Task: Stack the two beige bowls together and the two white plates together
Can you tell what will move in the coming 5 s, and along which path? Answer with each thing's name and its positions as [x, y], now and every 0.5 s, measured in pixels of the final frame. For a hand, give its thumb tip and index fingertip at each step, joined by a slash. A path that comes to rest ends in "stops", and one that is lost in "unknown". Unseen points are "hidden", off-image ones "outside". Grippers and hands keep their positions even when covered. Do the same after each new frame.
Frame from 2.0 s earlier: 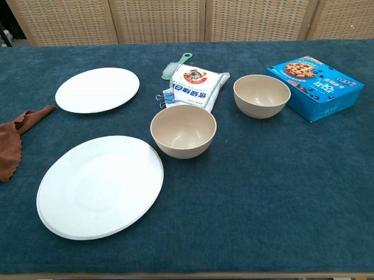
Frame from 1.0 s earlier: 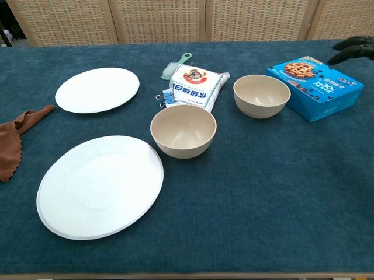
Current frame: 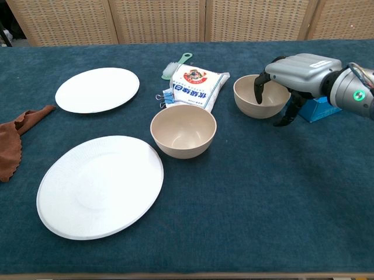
beige bowl: [262, 96] [252, 85] [228, 63] [188, 85] [176, 106] [179, 123] [182, 127] stops
right robot hand: [274, 125]/[259, 103] [265, 107]/[263, 94] [246, 90]/[245, 77] [212, 109]/[209, 99] [203, 125]/[199, 117] [205, 134]/[194, 126] [211, 137]/[170, 112] [216, 146]/[164, 118] [212, 161]/[161, 142] [207, 168]/[156, 150] [204, 172]/[154, 153]

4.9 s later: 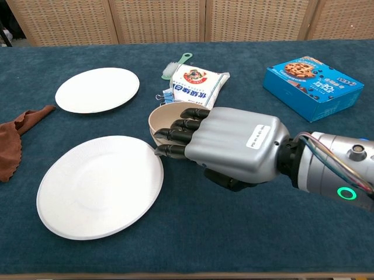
white paper plate: [98, 90] [98, 90] [98, 90] [98, 90] [98, 90] [98, 90] [98, 90] [98, 90] [100, 86] [100, 85] [98, 79]
left robot hand: outside outside outside outside outside [46, 123]/[65, 71] [60, 122]/[75, 76] [75, 116]/[87, 82] [85, 108]/[93, 96] [84, 100]/[88, 99] [81, 84]/[84, 80]
right robot hand: [205, 172]/[155, 153] [203, 173]/[153, 153] [215, 154]/[162, 121] [291, 103]/[242, 29] [373, 79]/[349, 20] outside outside outside outside outside outside

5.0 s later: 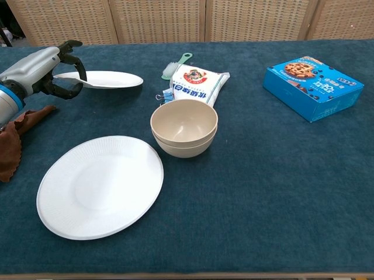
white paper plate: [98, 79] [89, 78] [76, 78] [71, 89] [74, 108] [78, 130] [72, 165] [78, 187] stops
left robot hand: [81, 84]/[84, 80] [59, 68]/[63, 66] [41, 61]/[46, 58] [31, 68]/[37, 67] [28, 87]/[35, 87] [29, 124]/[36, 121] [20, 172]/[32, 157] [0, 188]/[53, 123] [2, 181]/[49, 114] [14, 183]/[59, 111] [31, 187]/[76, 116]

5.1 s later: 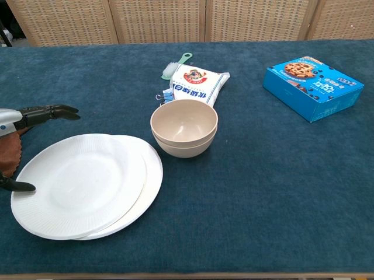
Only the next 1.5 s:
white paper plate: [78, 187] [79, 187] [91, 187] [93, 187]
left robot hand: [34, 188]/[79, 118] [51, 194]/[98, 126] [68, 197]/[115, 129] [52, 167]/[94, 93]

